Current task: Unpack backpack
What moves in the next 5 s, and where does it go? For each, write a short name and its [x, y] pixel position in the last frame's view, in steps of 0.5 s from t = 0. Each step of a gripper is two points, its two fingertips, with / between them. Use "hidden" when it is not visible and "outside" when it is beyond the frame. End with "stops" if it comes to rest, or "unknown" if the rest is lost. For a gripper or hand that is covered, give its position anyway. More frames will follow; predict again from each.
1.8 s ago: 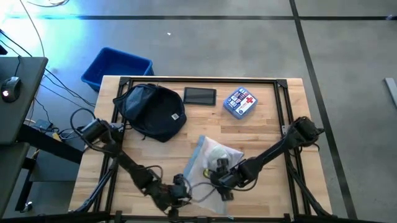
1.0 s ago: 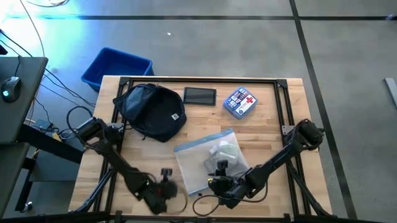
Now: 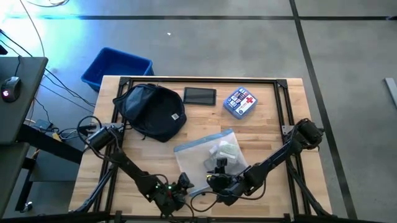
translucent zip pouch with blue trim: [210, 162] [212, 155] [213, 150] [211, 150] [208, 150] [209, 145] [206, 145] [204, 147] [203, 147] [203, 144] [201, 143]
dark navy backpack: [151, 112] [151, 112] [151, 112] [151, 112] [151, 112] [151, 112] [151, 112] [151, 112] [151, 112] [153, 106] [153, 104]
black calculator: [221, 165] [221, 161] [221, 157] [220, 156] [219, 154] [219, 145] [215, 145] [212, 148] [212, 148] [210, 148] [207, 148]
clear pack with pale green contents: [228, 151] [229, 149] [230, 147] [228, 145] [225, 143] [219, 132] [217, 131] [218, 136] [218, 136] stops
light blue eraser: [213, 151] [216, 146] [217, 143] [214, 142] [211, 140] [207, 136] [205, 134] stops
robot's left gripper: [194, 185]/[191, 191] [203, 171]/[203, 171] [200, 163]/[200, 163] [202, 167]/[202, 167] [197, 169]/[197, 169] [185, 167]/[185, 167] [187, 168]/[187, 168] [202, 178]/[201, 185] [198, 165]/[199, 171] [188, 165]/[188, 165] [179, 162]/[179, 162]
robot's right gripper: [207, 180]/[207, 172] [207, 179]/[207, 172] [203, 178]/[204, 170] [202, 174]/[203, 172] [207, 173]/[207, 173] [224, 165]/[224, 165] [219, 166]/[219, 166] [211, 174]/[211, 174] [210, 174]/[210, 174] [218, 168]/[218, 168] [238, 155]/[238, 155]

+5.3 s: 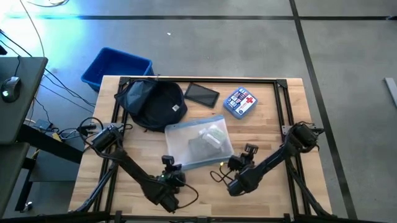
translucent zip pouch with blue trim: [199, 143] [201, 148] stops
black calculator: [204, 147] [206, 152] [207, 156] [207, 156] [207, 156] [207, 160] [212, 166] [215, 129] [212, 105] [214, 93] [214, 93]
clear pack with pale green contents: [215, 137] [218, 144] [221, 149] [221, 149] stops
light blue eraser: [203, 133] [204, 137] [207, 139] [206, 140] [205, 140] [206, 139] [209, 138] stops
pink eraser: [213, 128] [215, 134] [218, 138] [217, 138] [216, 136] [217, 136] [221, 136] hidden hidden [219, 134] [219, 134]
robot's left gripper: [182, 165]/[182, 165] [190, 167]/[190, 167] [193, 170]/[193, 170] [193, 172]/[193, 172] [195, 175]/[195, 175] [191, 167]/[191, 167] [188, 164]/[188, 164] stops
robot's right gripper: [243, 153]/[243, 153] [225, 172]/[225, 172] [207, 192]/[205, 184] [209, 176]/[207, 168] [207, 160]/[207, 157] [210, 169]/[210, 168] [222, 173]/[221, 172] [229, 132]/[229, 131] [212, 106]/[213, 104] [211, 110]/[213, 106] [216, 178]/[216, 172]

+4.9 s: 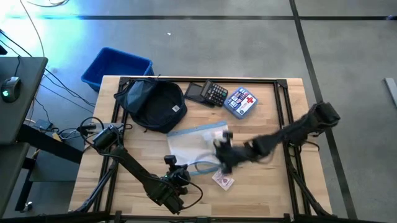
pink and white card box: [223, 178] [223, 178] [223, 178] [224, 177] [235, 178] hidden hidden [259, 110] [261, 117] stops
robot's left gripper: [187, 164]/[187, 164] [188, 165]/[188, 165] [188, 165]/[188, 165] [188, 165]/[188, 165] [188, 165]/[188, 165] [187, 166]/[187, 166] [187, 167]/[187, 167] [187, 167]/[187, 167] [187, 167]/[187, 167] [194, 167]/[194, 167] [199, 176]/[199, 176]
robot's right gripper: [212, 155]/[212, 149] [221, 192]/[220, 184] [223, 197]/[224, 180] [224, 194]/[228, 178] [235, 191]/[239, 176] [237, 191]/[242, 176] [240, 174]/[244, 163] [260, 129]/[269, 123] [248, 120]/[260, 112] [222, 192]/[222, 177] [220, 165]/[226, 155]

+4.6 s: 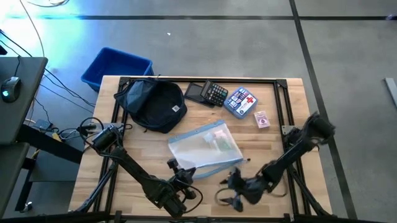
small purple stationery item: [215, 145] hidden hidden hidden [235, 162] [252, 145] hidden hidden [268, 140] stops
clear pack with pale green contents: [223, 143] [219, 146] [215, 149] [213, 156] [211, 165] [211, 165] [211, 165] [211, 165] [211, 165] [211, 165] [218, 171]
light blue eraser: [208, 138] [204, 138] [200, 139] [199, 139] [199, 139] [199, 139] [199, 139] [199, 139] [199, 139] [199, 139] [202, 140]
pink eraser: [220, 134] [214, 132] [209, 131] [208, 131] [208, 131] [208, 131] [208, 131] [208, 131] [208, 131] [208, 131] [212, 133]
robot's left gripper: [195, 169]/[195, 169] [199, 176]/[199, 176] [198, 177]/[198, 177] stops
robot's right gripper: [219, 199]/[220, 183] [225, 161]/[231, 151] [223, 152]/[227, 147] [227, 162]/[227, 162] [247, 174]/[247, 174] [269, 136]/[269, 136] [270, 121]/[273, 120] [227, 162]/[230, 154] [213, 179]/[213, 171] [208, 166]/[210, 159] [221, 180]/[220, 180]

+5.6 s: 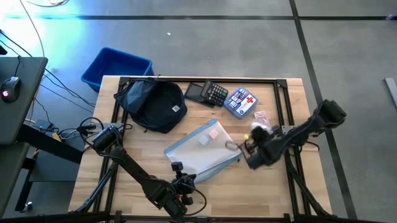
translucent zip pouch with blue trim: [203, 151] [203, 151] [204, 150] [201, 157] [205, 154] [207, 150] [205, 145] [204, 143] [206, 149] [207, 154] [206, 154]
clear pack with pale green contents: [261, 128] [271, 126] stops
light blue eraser: [203, 140] [203, 140] [205, 139] [208, 151] [212, 152] [213, 149] [210, 141] hidden hidden hidden hidden
pink eraser: [213, 133] [213, 133] [215, 133] [216, 144] [219, 141] [218, 136] [215, 130] [213, 126] [214, 132] [218, 142] [218, 144]
robot's left gripper: [196, 174]/[196, 174] [196, 174]/[196, 174] [198, 169]/[198, 169] [199, 180]/[199, 180] [201, 174]/[201, 174] [199, 179]/[199, 179] [195, 162]/[195, 162] [202, 132]/[202, 132] [207, 134]/[207, 134] [209, 143]/[209, 143] [206, 147]/[206, 147]
robot's right gripper: [258, 132]/[258, 132] [262, 124]/[268, 121] [225, 185]/[223, 174] [223, 175]/[222, 166] [222, 191]/[220, 182] [218, 157]/[221, 149] [217, 163]/[219, 155] [217, 161]/[219, 153] [218, 163]/[219, 155] [217, 159]/[219, 151] [213, 160]/[215, 153]

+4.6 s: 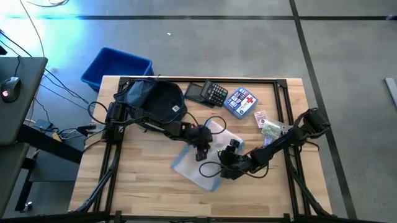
translucent zip pouch with blue trim: [207, 155] [206, 154] [205, 152] [205, 151] [204, 151] [203, 151] [202, 151] [200, 152] [198, 153] [196, 151] [195, 148]
light blue eraser: hidden hidden hidden hidden hidden hidden [237, 141] [243, 134] [250, 127] [252, 124] [252, 124]
pink eraser: [219, 144] [218, 143] [217, 143] [216, 142] [216, 142] [214, 142] [213, 141] [213, 138] [213, 135] stops
robot's left gripper: [210, 147]/[210, 147] [206, 146]/[206, 146] [205, 142]/[205, 142] [206, 144]/[206, 144] [206, 144]/[206, 144] [202, 142]/[202, 142] [198, 143]/[198, 143] [199, 152]/[199, 152] [208, 179]/[208, 181] [198, 172]/[199, 179] [201, 176]/[202, 183]
robot's right gripper: [216, 159]/[218, 151] [212, 160]/[214, 152] [218, 176]/[218, 167] [213, 164]/[214, 155] [214, 169]/[214, 160] [225, 177]/[224, 170] [246, 141]/[251, 136] [245, 131]/[257, 124] [223, 160]/[227, 145] stops

